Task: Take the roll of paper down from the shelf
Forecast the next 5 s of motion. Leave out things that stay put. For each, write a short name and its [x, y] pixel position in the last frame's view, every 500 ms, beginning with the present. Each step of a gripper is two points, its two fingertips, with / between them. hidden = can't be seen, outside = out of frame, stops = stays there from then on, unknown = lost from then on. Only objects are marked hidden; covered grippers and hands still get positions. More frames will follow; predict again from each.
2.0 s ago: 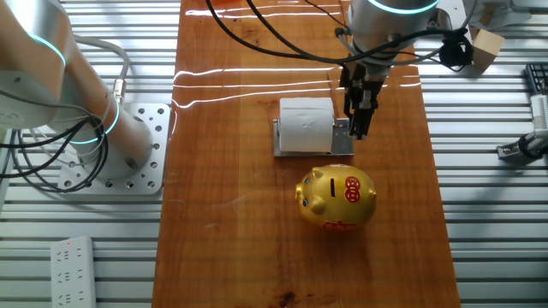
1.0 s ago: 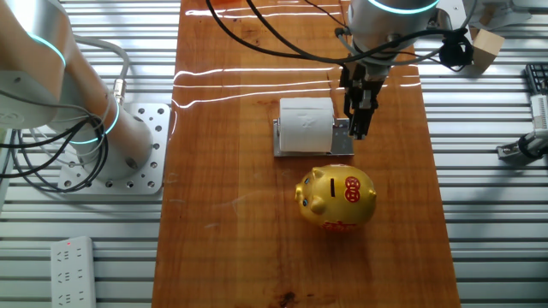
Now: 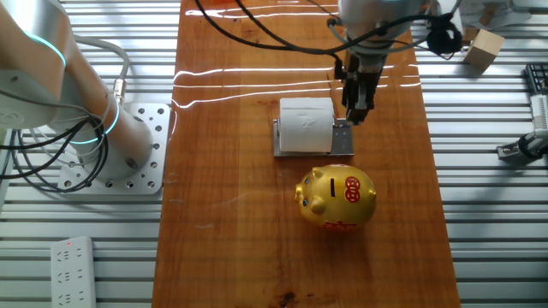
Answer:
gripper: [350, 95]/[352, 122] [352, 106]/[352, 108] [353, 106]/[353, 106] [354, 105]/[354, 105] [355, 105]/[355, 105] [353, 103]/[353, 103] [345, 95]/[345, 95] [342, 94]/[342, 94] [333, 91]/[333, 91] [320, 88]/[320, 88] [316, 89]/[316, 89]

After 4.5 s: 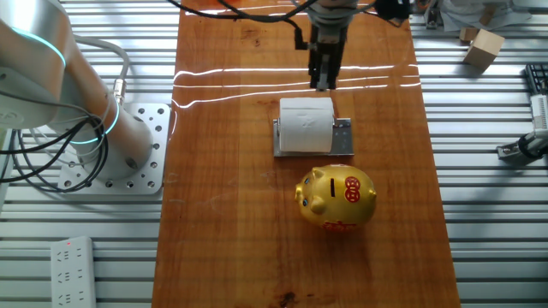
gripper: [320, 88]/[320, 88] [316, 89]/[316, 89] [316, 90]/[316, 90] [316, 90]/[316, 90] [315, 90]/[315, 90] [316, 89]/[316, 89] [308, 93]/[308, 93] [310, 94]/[310, 94] [306, 100]/[306, 100] [304, 103]/[304, 103] [305, 105]/[305, 105]

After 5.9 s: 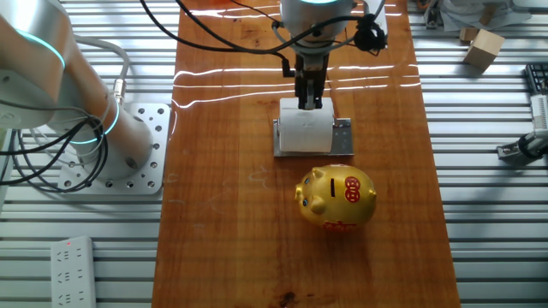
gripper: [306, 106]/[306, 106] [306, 103]/[306, 109] [306, 93]/[306, 118] [306, 82]/[307, 124] [307, 85]/[308, 127] [307, 88]/[307, 129] [308, 91]/[308, 132] [309, 93]/[309, 133] [307, 94]/[307, 135] [304, 97]/[304, 137] [304, 98]/[305, 139]

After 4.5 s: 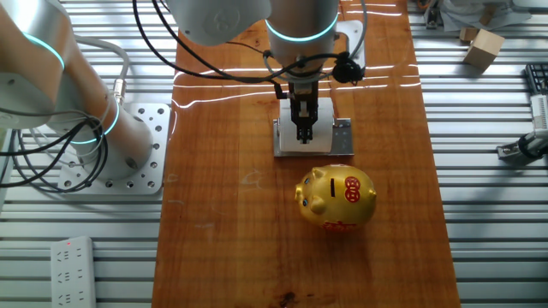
white paper roll: [307, 125] [307, 125] [307, 125] [307, 125] [308, 123] [308, 123] [310, 123] [313, 122] [316, 121] [319, 121] [322, 121]
gripper: [304, 97]/[304, 137] [304, 98]/[305, 139] [305, 99]/[304, 138] [305, 103]/[304, 135] [307, 102]/[306, 134] [307, 102]/[306, 134] [309, 101]/[309, 133] [312, 99]/[312, 132] [314, 99]/[315, 132] [317, 99]/[317, 131] [320, 101]/[321, 133]

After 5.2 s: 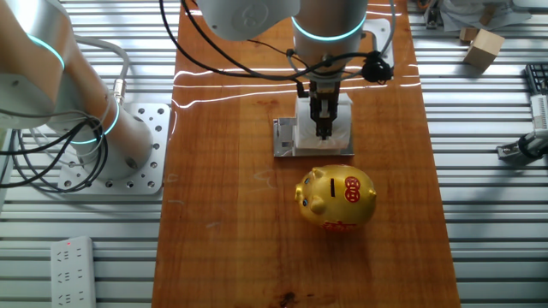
white paper roll: [324, 121] [329, 121] [333, 121] [336, 121] [339, 120] stops
gripper: [322, 100]/[323, 132] [326, 99]/[327, 132] [331, 99]/[333, 132] [334, 100]/[336, 132] [338, 99]/[340, 131] stops

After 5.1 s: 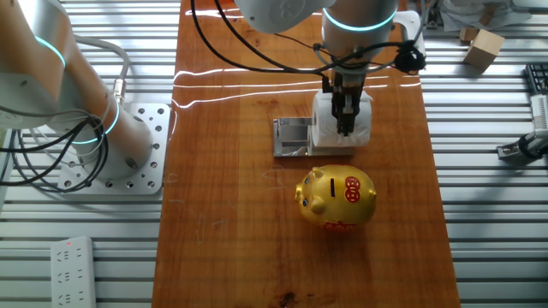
white paper roll: [342, 119] [342, 119] [342, 120] [343, 120] [345, 120] [351, 121] [358, 121] [367, 120] [378, 120] [390, 119] [396, 119]
gripper: [339, 98]/[342, 130] [340, 99]/[342, 130] [340, 99]/[342, 130] [340, 99]/[342, 130] [342, 99]/[344, 131] [349, 100]/[351, 131] [355, 100]/[357, 132] [363, 100]/[366, 132] [377, 99]/[380, 131] [390, 98]/[394, 130] [393, 99]/[397, 130]

